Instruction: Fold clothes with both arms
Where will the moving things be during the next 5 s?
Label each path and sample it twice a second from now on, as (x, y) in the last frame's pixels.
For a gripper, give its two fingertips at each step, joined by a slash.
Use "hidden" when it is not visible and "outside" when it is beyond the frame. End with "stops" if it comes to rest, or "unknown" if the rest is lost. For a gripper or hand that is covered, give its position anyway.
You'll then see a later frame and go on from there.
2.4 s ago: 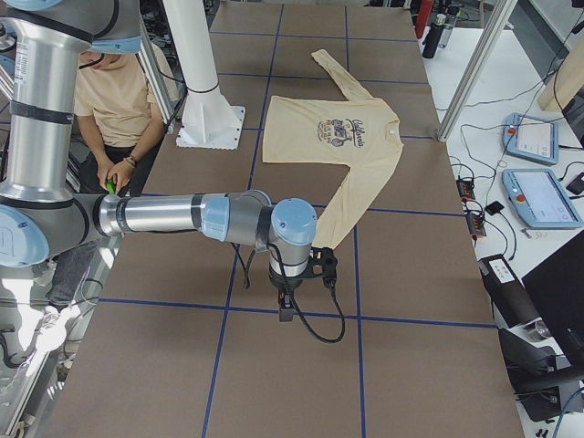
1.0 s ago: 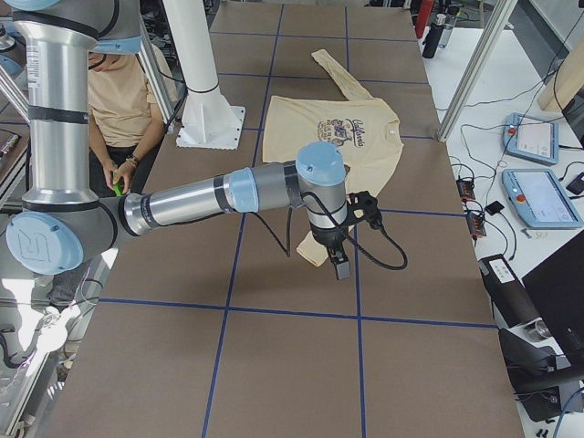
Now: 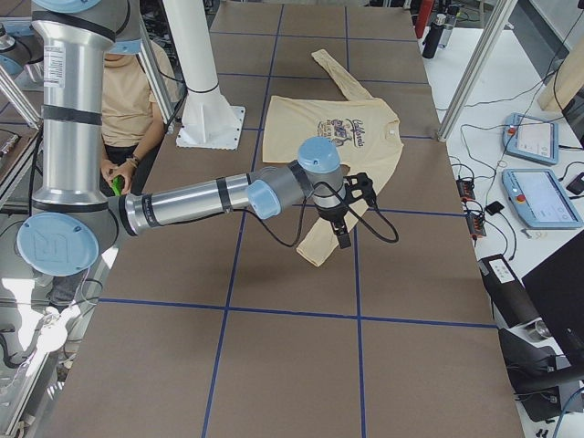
robot's right gripper: (335, 220)/(345, 246) (330, 230)/(336, 254) (327, 241)/(330, 263) (323, 245)/(326, 263) (318, 251)/(321, 267) (315, 255)/(317, 270) (315, 257)/(317, 267) (316, 258)/(316, 259) (331, 219)/(331, 220) (352, 147)/(352, 147) (361, 113)/(361, 113)

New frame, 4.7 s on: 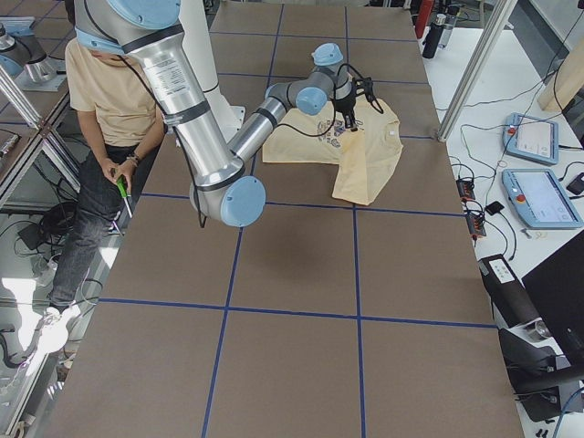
robot's left gripper: outside outside outside outside outside (356, 5)/(347, 13) (339, 24)/(333, 32) (333, 37)/(329, 44) (328, 48)/(326, 52) (326, 51)/(324, 55) (325, 51)/(323, 56)
robot's right gripper: (354, 131)/(354, 131) (366, 104)/(366, 104) (368, 81)/(368, 81) (363, 72)/(363, 75) (365, 53)/(363, 67) (373, 62)/(369, 76) (362, 95)/(362, 111) (353, 125)/(356, 144) (350, 138)/(355, 158) stops

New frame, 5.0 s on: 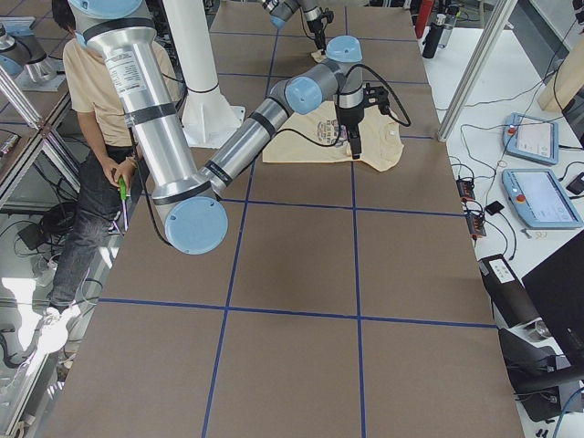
robot's left gripper: (325, 51)/(323, 56) (325, 52)/(323, 56) (324, 54)/(323, 55) (323, 52)/(322, 52) (337, 50)/(337, 50) (355, 54)/(355, 54) (368, 73)/(368, 74) (369, 106)/(369, 106) (369, 132)/(369, 132) (367, 132)/(375, 137) (359, 124)/(366, 132)
robot's right gripper: (351, 138)/(356, 158) (351, 138)/(356, 158) (351, 138)/(356, 158) (351, 137)/(356, 157) (351, 137)/(356, 157) (351, 138)/(356, 158) (350, 140)/(356, 161) (347, 163)/(355, 186) (346, 169)/(355, 193) (347, 169)/(355, 193) (348, 164)/(354, 188)

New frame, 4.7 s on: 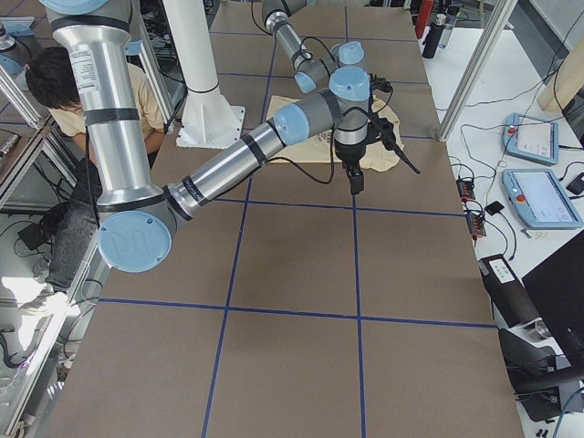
robot's left gripper: (366, 129)/(376, 136) (353, 117)/(357, 125) (332, 83)/(330, 90) (318, 71)/(315, 76) (296, 82)/(294, 87) (282, 92)/(280, 97) (281, 95)/(280, 100) (277, 97)/(276, 101) stops
robot's right gripper: (347, 168)/(355, 192) (347, 158)/(351, 182) (332, 138)/(332, 160) (304, 127)/(301, 146) (284, 128)/(281, 146) stops

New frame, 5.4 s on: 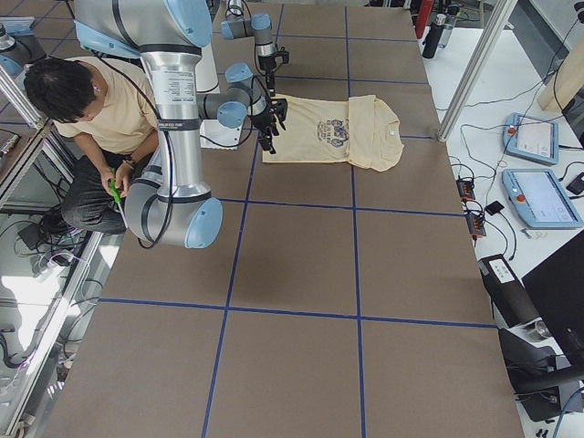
yellow long-sleeve printed shirt: (333, 131) (333, 131) (333, 131) (333, 131) (333, 131) (333, 131) (333, 131) (333, 131) (333, 131) (328, 130) (317, 128)
robot's left gripper: (273, 97)/(273, 97) (273, 97)/(273, 97) (273, 96)/(273, 97) (273, 96)/(273, 97) (273, 97)/(273, 97) (273, 97)/(273, 97) (273, 97)/(273, 97) (273, 97)/(273, 97) (273, 97)/(273, 97) (273, 97)/(273, 97) (267, 82)/(267, 82)
robot's right gripper: (278, 135)/(275, 152) (272, 143)/(270, 157) (269, 149)/(268, 157) (269, 153)/(268, 161) (269, 156)/(268, 163) (269, 156)/(268, 162) (269, 157)/(268, 163) (268, 158)/(267, 163) (267, 158)/(267, 162) (268, 159)/(268, 159) (262, 139)/(262, 139)

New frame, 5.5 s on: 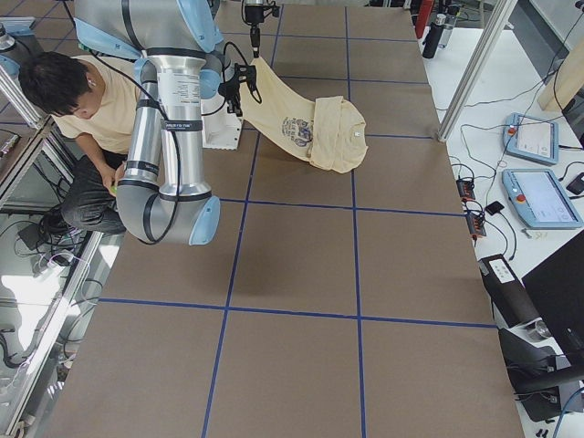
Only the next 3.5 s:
yellow long-sleeve printed shirt: (306, 125) (311, 127) (321, 131) (328, 134) stops
robot's left gripper: (257, 59)/(257, 59) (276, 65)/(276, 65) (311, 73)/(311, 73) (330, 71)/(331, 71) (341, 85)/(341, 85) (347, 95)/(347, 95) (345, 83)/(346, 87) (328, 82)/(327, 87)
robot's right gripper: (240, 116)/(240, 116) (262, 120)/(262, 121) (305, 121)/(304, 121) (334, 125)/(334, 125) (355, 140)/(355, 141) (363, 154)/(363, 154) (372, 142)/(369, 157) (371, 137)/(369, 155)

